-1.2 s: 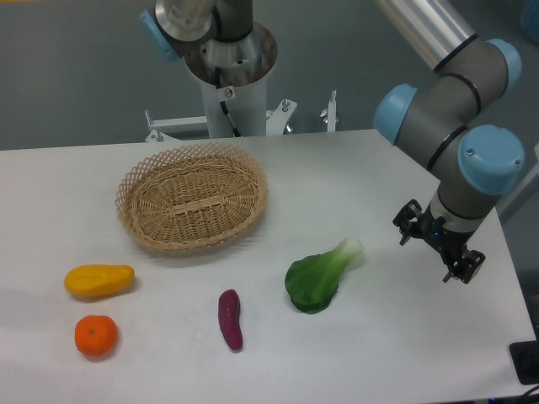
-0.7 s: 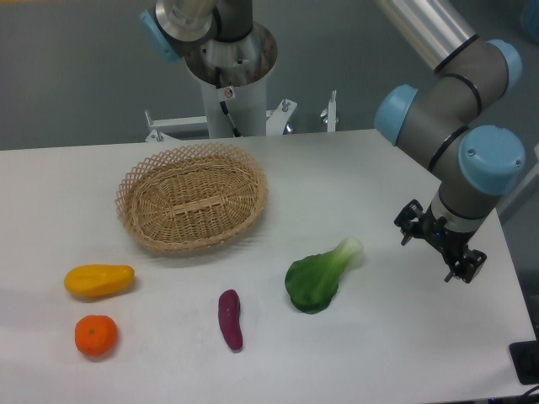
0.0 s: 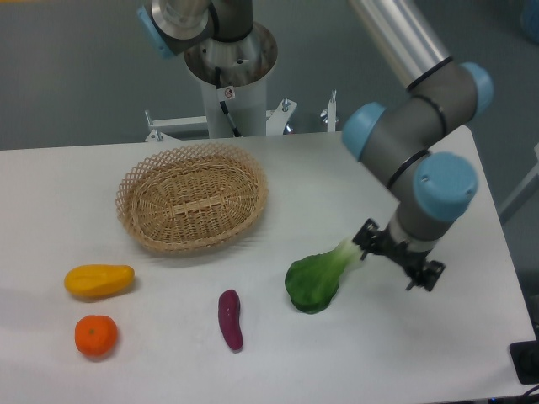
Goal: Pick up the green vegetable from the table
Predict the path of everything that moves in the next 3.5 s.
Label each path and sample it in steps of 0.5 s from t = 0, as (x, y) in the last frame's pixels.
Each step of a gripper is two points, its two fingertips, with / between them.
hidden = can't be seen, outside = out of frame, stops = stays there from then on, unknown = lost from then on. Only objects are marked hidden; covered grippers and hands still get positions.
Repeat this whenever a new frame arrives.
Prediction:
green bok choy: (321, 276) (321, 276) (321, 276) (324, 277) (331, 277) (347, 282) (369, 291) (392, 300)
gripper: (409, 284)/(366, 258) (368, 288)/(329, 260) (355, 282)/(320, 253) (350, 282)/(320, 259) (340, 271)/(339, 270) (357, 273)/(355, 272) (380, 277)/(378, 276) (401, 293)/(399, 291)

